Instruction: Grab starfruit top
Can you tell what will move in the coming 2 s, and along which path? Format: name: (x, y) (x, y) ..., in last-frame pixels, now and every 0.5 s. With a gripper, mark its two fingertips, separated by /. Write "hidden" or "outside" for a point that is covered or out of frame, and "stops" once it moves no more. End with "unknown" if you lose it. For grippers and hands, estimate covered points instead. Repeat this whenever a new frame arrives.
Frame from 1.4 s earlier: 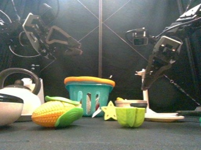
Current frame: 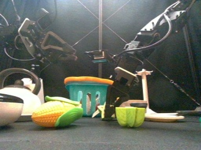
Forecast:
green toy starfruit half with star-shaped face: (106, 111) (100, 110) (102, 111) stops
right gripper: (108, 120)/(111, 116) (105, 121)/(107, 116) (100, 116)/(107, 113) (96, 113)/(105, 111) (95, 113)/(104, 111)

